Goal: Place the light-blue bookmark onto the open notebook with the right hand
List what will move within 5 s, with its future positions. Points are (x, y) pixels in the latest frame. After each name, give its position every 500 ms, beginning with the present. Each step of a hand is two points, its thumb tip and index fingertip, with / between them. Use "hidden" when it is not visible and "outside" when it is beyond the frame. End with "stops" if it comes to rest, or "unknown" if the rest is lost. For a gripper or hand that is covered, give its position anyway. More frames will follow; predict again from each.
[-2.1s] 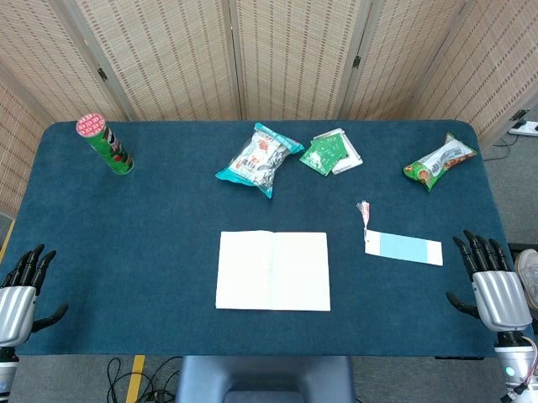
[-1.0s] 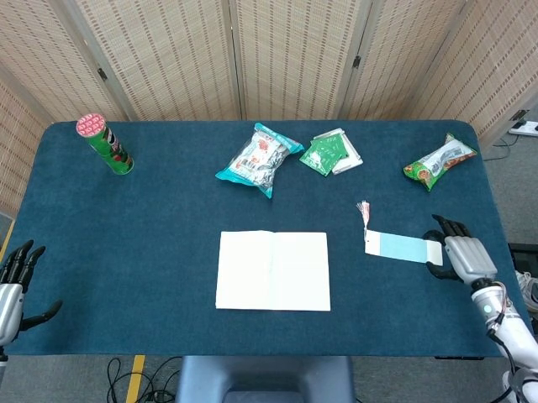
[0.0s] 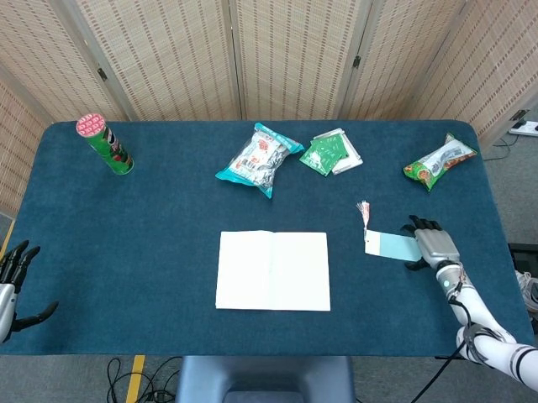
light-blue bookmark with pink tassel: (402, 246) (402, 246) (402, 246) (402, 246) (402, 245) (401, 241) (382, 246) (356, 266) (356, 288) (345, 288) (330, 277)
left robot hand: (57, 302)/(39, 247) (55, 301)/(36, 247) (55, 301)/(36, 246) (55, 302)/(36, 246) (56, 302)/(37, 247) (57, 302)/(38, 247) (52, 299)/(33, 245) (43, 293)/(18, 242) (37, 288)/(12, 238) (34, 286)/(7, 237) (29, 285)/(4, 238)
right robot hand: (405, 264)/(401, 228) (402, 264)/(398, 231) (401, 263)/(398, 232) (402, 262)/(398, 233) (403, 260)/(399, 232) (404, 256)/(398, 228) (385, 258)/(372, 233) (354, 273)/(338, 256) (353, 290)/(337, 280) (344, 289)/(328, 282) (329, 278)/(313, 273)

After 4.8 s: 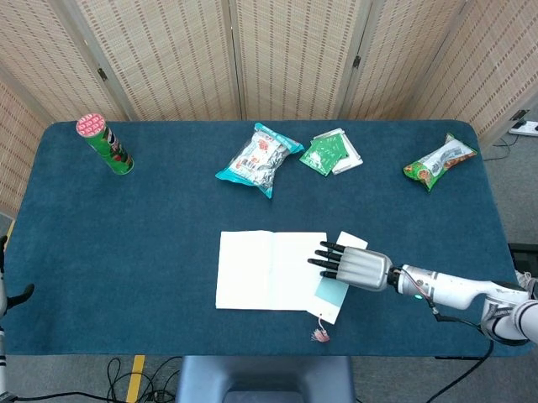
light-blue bookmark with pink tassel: (337, 280) (319, 274) (301, 278) (296, 275) (292, 274) (285, 275) stops
left robot hand: (33, 285)/(6, 237) (24, 286)/(0, 239) (23, 286)/(0, 239) (20, 287)/(0, 240) (20, 287)/(0, 240) (19, 288)/(0, 241) (21, 288)/(0, 241) (29, 287)/(3, 240) (27, 288)/(1, 240) stops
right robot hand: (337, 280)/(320, 274) (318, 275)/(301, 271) (301, 278)/(284, 276) (296, 275)/(279, 273) (291, 274)/(275, 273) (285, 271)/(263, 270) (301, 263)/(266, 257) (326, 254)/(292, 243) (337, 258)/(310, 246) (334, 260)/(311, 248) (327, 259)/(304, 247)

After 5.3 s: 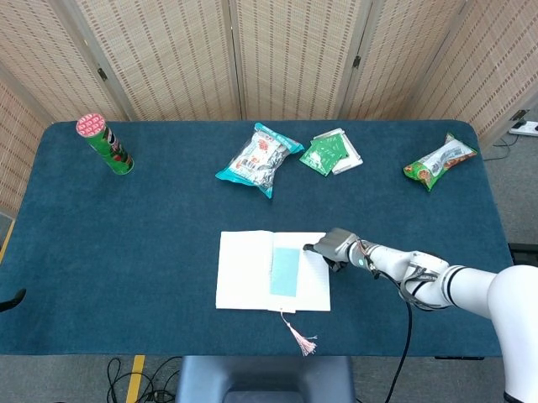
left robot hand: (24, 290)/(0, 243) (24, 290)/(0, 243) (23, 290)/(0, 243) (24, 290)/(0, 243) (24, 290)/(0, 243) (18, 291)/(0, 244) (13, 290)/(0, 244) (10, 291)/(0, 245) (7, 291)/(0, 245) (10, 290)/(0, 244) (18, 291)/(0, 244)
right robot hand: (325, 259)/(303, 248) (323, 259)/(301, 248) (319, 258)/(298, 247) (321, 259)/(299, 247) (324, 266)/(299, 255) (317, 293)/(291, 284) (318, 317)/(291, 308) (314, 321)/(289, 313) (309, 316)/(286, 308) (311, 313)/(284, 304) (336, 282)/(306, 264)

